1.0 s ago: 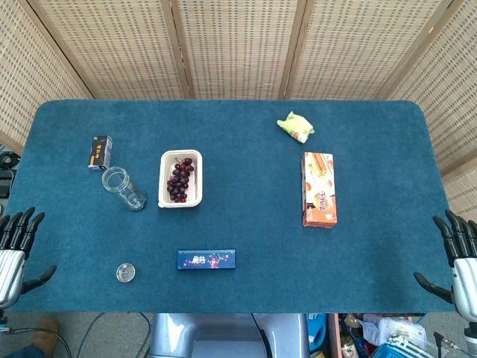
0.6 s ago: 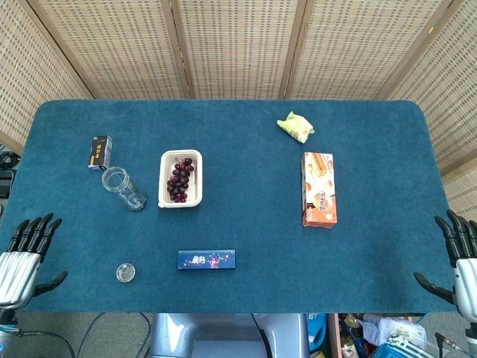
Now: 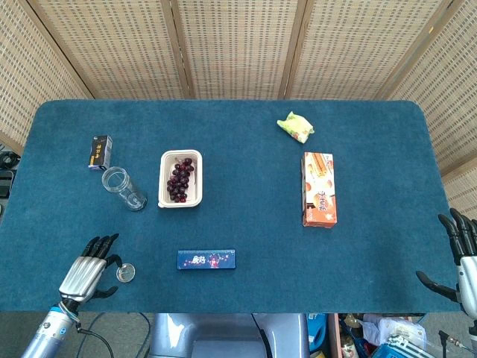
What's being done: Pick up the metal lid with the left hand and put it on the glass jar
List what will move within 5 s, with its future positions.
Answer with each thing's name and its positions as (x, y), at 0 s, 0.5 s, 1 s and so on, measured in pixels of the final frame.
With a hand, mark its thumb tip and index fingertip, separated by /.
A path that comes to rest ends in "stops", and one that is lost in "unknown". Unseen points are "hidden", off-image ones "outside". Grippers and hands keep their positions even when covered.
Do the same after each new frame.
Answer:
round metal lid: (126, 273) (126, 273) (126, 273) (125, 270) (120, 253) (111, 202) (107, 169) (110, 171) (112, 175) stops
left robot hand: (117, 288)/(121, 265) (121, 277)/(124, 268) (122, 277)/(124, 269) (122, 273)/(123, 267) (116, 254)/(118, 248) (106, 201)/(108, 197) (102, 169)/(105, 164) (107, 170)/(109, 166) (112, 175)/(114, 170) (110, 175)/(112, 163) (108, 177)/(111, 136)

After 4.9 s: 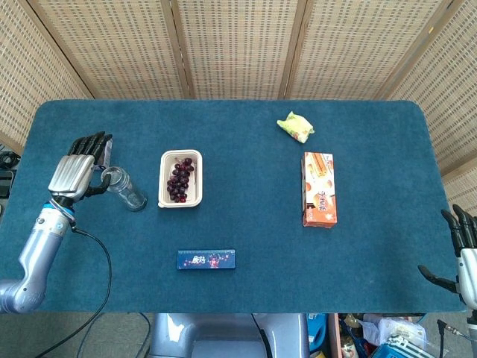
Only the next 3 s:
left robot hand: (109, 175)/(112, 136) (107, 181)/(107, 135) (92, 188)/(109, 171) (92, 189)/(111, 180) (92, 189)/(109, 181) (94, 191)/(110, 185) (87, 183)/(108, 161)

